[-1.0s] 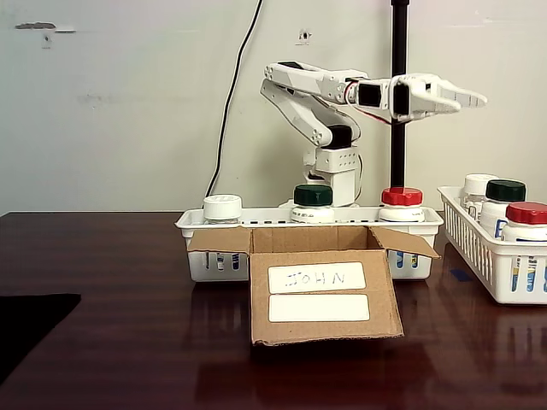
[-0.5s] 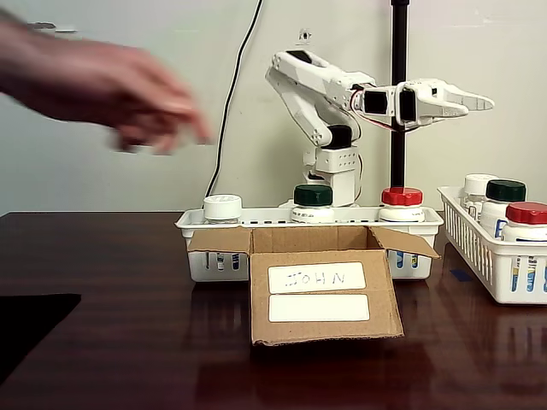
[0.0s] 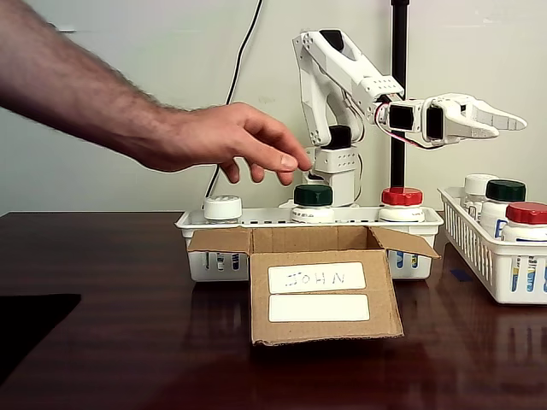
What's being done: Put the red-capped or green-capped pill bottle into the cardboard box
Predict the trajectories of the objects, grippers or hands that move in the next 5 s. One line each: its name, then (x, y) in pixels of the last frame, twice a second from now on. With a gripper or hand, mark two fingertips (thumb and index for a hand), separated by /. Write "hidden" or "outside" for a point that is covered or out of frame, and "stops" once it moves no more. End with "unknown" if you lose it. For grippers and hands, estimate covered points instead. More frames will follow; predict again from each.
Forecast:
red-capped pill bottle: (401, 231) (401, 231) (401, 231) (401, 231) (384, 149) (350, 193) (317, 237) (292, 259) stops
green-capped pill bottle: (502, 224) (502, 224) (502, 224) (502, 224) (501, 224) (501, 212) (501, 200) (496, 135) (419, 109) (338, 139) (327, 173)
cardboard box labeled JOHN: (318, 284) (318, 284) (318, 284) (318, 284) (318, 284) (314, 285) (310, 285) (300, 286) stops
white robot gripper: (497, 133)/(526, 125) (483, 147)/(521, 135) (509, 167)/(542, 154) (507, 187)/(539, 170) (497, 207)/(534, 190) (505, 192)/(536, 180) (514, 177)/(537, 170) (510, 108)/(536, 104) (415, 78)/(457, 77) (312, 115)/(365, 111) (299, 150)/(353, 149)
human hand: (296, 164)/(308, 167) (358, 177)/(370, 174) (378, 183)/(390, 176) (403, 213)/(410, 191) (384, 117)/(379, 106) (355, 158)/(356, 150) (326, 200)/(332, 195) (298, 220)/(313, 231) (183, 140)/(185, 173) outside outside

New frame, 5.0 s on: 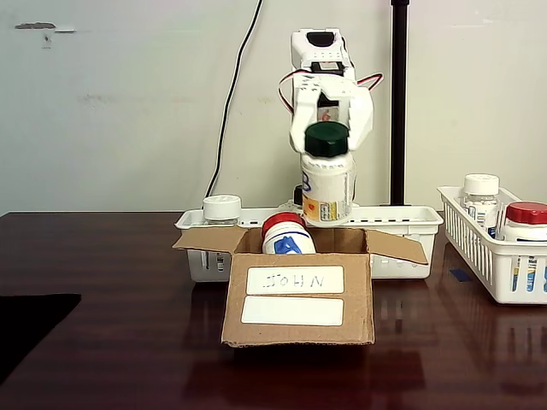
red-capped pill bottle: (292, 259) (290, 259) (286, 260) (249, 240) hidden hidden hidden hidden hidden hidden hidden
green-capped pill bottle: (327, 173) (336, 221) (336, 254) (309, 231) hidden hidden hidden hidden hidden hidden hidden
cardboard box labeled JOHN: (300, 286) (300, 286) (305, 285) (261, 258) hidden hidden hidden hidden hidden hidden hidden
white robot gripper: (299, 150)/(353, 149) (306, 169)/(360, 165) (312, 155)/(365, 155) (335, 136)/(354, 136) (343, 154)/(355, 153) (341, 182)/(356, 183) (340, 206)/(357, 207) (342, 211)/(355, 211) stops
human hand: outside outside (243, 219)/(220, 264) (207, 214)/(195, 240) outside outside outside outside outside outside outside

